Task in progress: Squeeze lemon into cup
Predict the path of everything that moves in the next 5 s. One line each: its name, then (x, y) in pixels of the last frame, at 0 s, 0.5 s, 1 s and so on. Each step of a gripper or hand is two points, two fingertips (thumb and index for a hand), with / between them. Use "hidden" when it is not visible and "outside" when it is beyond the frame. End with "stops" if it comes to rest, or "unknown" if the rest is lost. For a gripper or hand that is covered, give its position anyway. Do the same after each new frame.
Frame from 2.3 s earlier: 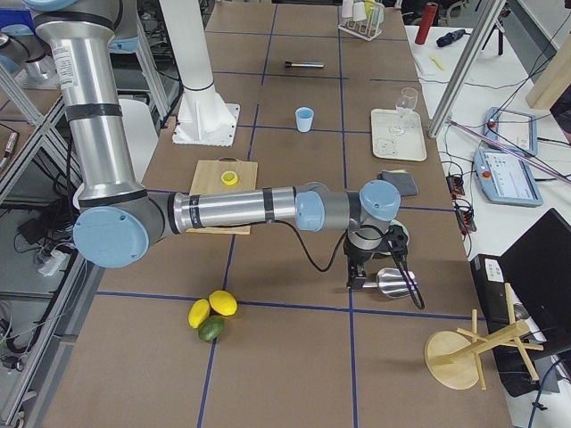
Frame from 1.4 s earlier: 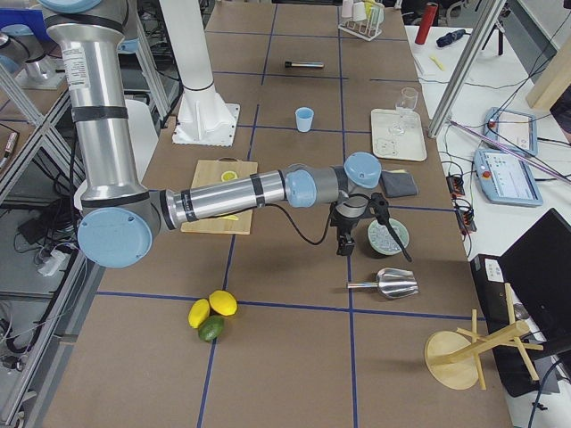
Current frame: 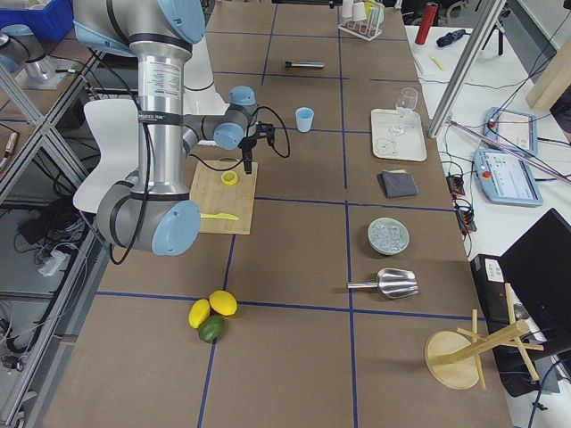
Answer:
yellow lemon slice: (229, 177) (229, 177) (229, 177) (229, 177) (229, 177) (230, 178) (232, 178) (232, 178) (232, 176) (235, 172) (244, 161)
robot's right gripper: (240, 158)/(239, 175) (235, 168)/(233, 184) (231, 171)/(229, 189) (233, 166)/(231, 183) (234, 166)/(232, 184) (234, 171)/(232, 188) (233, 172)/(231, 188) (233, 173)/(231, 186) (233, 172)/(231, 183) (236, 169)/(235, 178) (244, 161)/(242, 171)

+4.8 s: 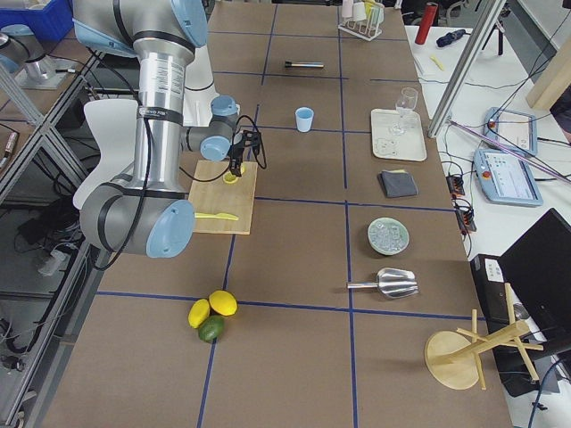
yellow lemon slice: (238, 169) (255, 147) (273, 128) (291, 109) (301, 103) (304, 106) (306, 108) hidden hidden hidden hidden
human hand on the left: outside outside outside outside outside outside outside outside (46, 166)/(57, 169) (72, 184)/(82, 191) (87, 239)/(85, 247)
human hand on the right: outside outside outside outside outside outside outside outside (61, 166)/(66, 173) (81, 174)/(89, 179) (96, 205)/(104, 199)
robot's left gripper: outside/(327, 5) outside/(327, 5) outside/(327, 5) outside/(327, 6) outside/(327, 5) outside/(327, 5) outside/(327, 5) outside/(326, 5) (332, 0)/(326, 7) (327, 21)/(324, 27) (317, 50)/(316, 58)
robot's right gripper: (241, 166)/(239, 175) (254, 149)/(253, 158) (279, 119)/(277, 127) (300, 101)/(298, 109) (306, 99)/(303, 106) (307, 104)/(304, 111) (307, 108)/(304, 115) (307, 108)/(303, 117) (307, 107)/(303, 117) (304, 104)/(299, 119) (302, 113)/(297, 129)

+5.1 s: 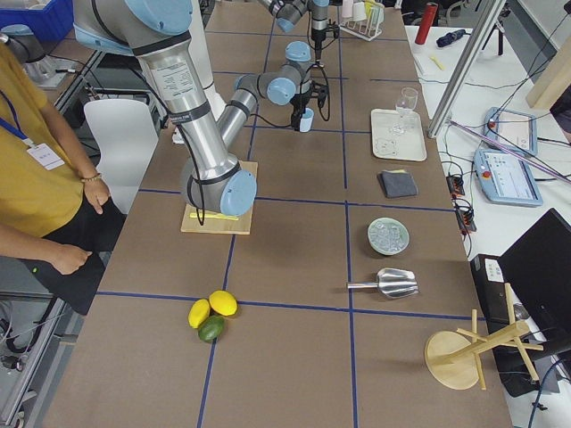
metal muddler with black tip: (304, 64) (304, 64) (304, 64) (308, 67) (313, 71) (316, 73) hidden hidden hidden hidden hidden
human hand on the left: (91, 252)/(86, 260) (97, 243)/(94, 252) (104, 234)/(102, 243) (110, 229)/(110, 238) (116, 225)/(117, 233) (119, 222)/(120, 229) (117, 219)/(119, 226) (115, 217)/(117, 222) (114, 212)/(116, 217) (114, 205)/(114, 210) (115, 206)/(116, 211)
human hand on the right: (100, 212)/(107, 203) (96, 222)/(103, 220) (91, 231)/(99, 236) (94, 224)/(102, 231) (100, 211)/(106, 217) (102, 199)/(107, 205) (99, 186)/(103, 194) (96, 174)/(99, 183) (100, 165)/(101, 173) (108, 158)/(108, 164) (107, 163)/(108, 170)
robot's left gripper: (316, 54)/(316, 63) (315, 60)/(314, 68) (315, 63)/(314, 66) (319, 65)/(318, 67) (319, 76)/(316, 77) (328, 73)/(324, 74) (325, 70)/(321, 72) (321, 72)/(317, 75) (320, 76)/(317, 79) (320, 85)/(317, 88) (317, 91)/(314, 94)
robot's right gripper: (302, 114)/(297, 130) (302, 115)/(296, 131) (301, 116)/(296, 133) (301, 114)/(296, 131) (303, 116)/(298, 133) (309, 124)/(303, 141) (314, 129)/(308, 146) (318, 129)/(312, 147) stops

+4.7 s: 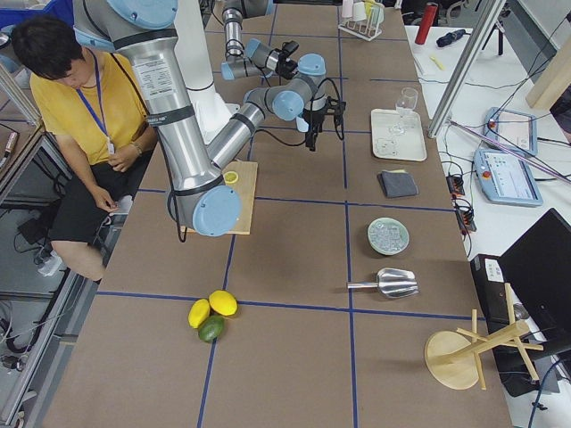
metal muddler with black tip: hidden hidden hidden (321, 63) (328, 59) (335, 54) (330, 50) (323, 46) (317, 43) (311, 52) (308, 58)
human hand on the left: (114, 204)/(115, 210) (115, 207)/(116, 212) (116, 209)/(118, 215) (117, 211)/(119, 217) (117, 210)/(119, 216) (118, 209)/(119, 214) (120, 208)/(121, 214) (123, 207)/(123, 215) stops
human hand on the right: (109, 158)/(109, 164) (107, 167)/(107, 174) (104, 176)/(105, 184) (104, 184)/(106, 191) (114, 186)/(119, 189) (125, 187)/(132, 187) stops
robot's left gripper: (318, 88)/(315, 91) (316, 91)/(313, 95) (314, 85)/(311, 88) (325, 55)/(321, 58) (338, 41)/(335, 44) (348, 45)/(345, 47) (342, 37)/(340, 39) (326, 36)/(325, 38) (327, 41)/(327, 44) (327, 48)/(327, 51) (317, 61)/(316, 64)
robot's right gripper: (318, 133)/(312, 150) (318, 133)/(312, 150) (318, 131)/(312, 149) (318, 132)/(312, 150) (317, 137)/(311, 155) (317, 142)/(310, 159) stops

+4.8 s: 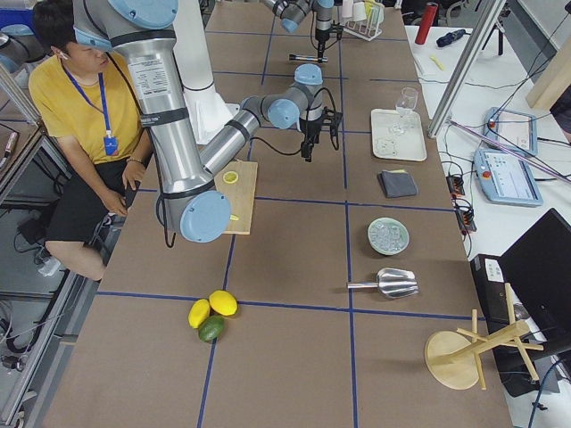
human hand on the right: (125, 187)/(134, 189) (125, 187)/(134, 189) (118, 160)/(125, 159) (111, 129)/(114, 125) (103, 98)/(104, 90) outside outside outside outside (102, 65)/(107, 55) (101, 66)/(106, 55)
robot's left gripper: (319, 59)/(318, 62) (317, 61)/(316, 64) (317, 61)/(316, 64) (318, 58)/(316, 64) (323, 47)/(321, 55) (330, 25)/(325, 33) (330, 3)/(324, 10) outside/(322, 4) outside/(322, 4) outside/(317, 5) outside/(317, 4)
robot's right gripper: (315, 144)/(308, 161) (315, 144)/(308, 161) (315, 144)/(308, 161) (315, 143)/(308, 160) (315, 143)/(308, 160) (318, 160)/(314, 179) (316, 194)/(316, 215) (314, 220)/(316, 246) (310, 222)/(310, 249) (309, 223)/(310, 251) (307, 233)/(307, 261)

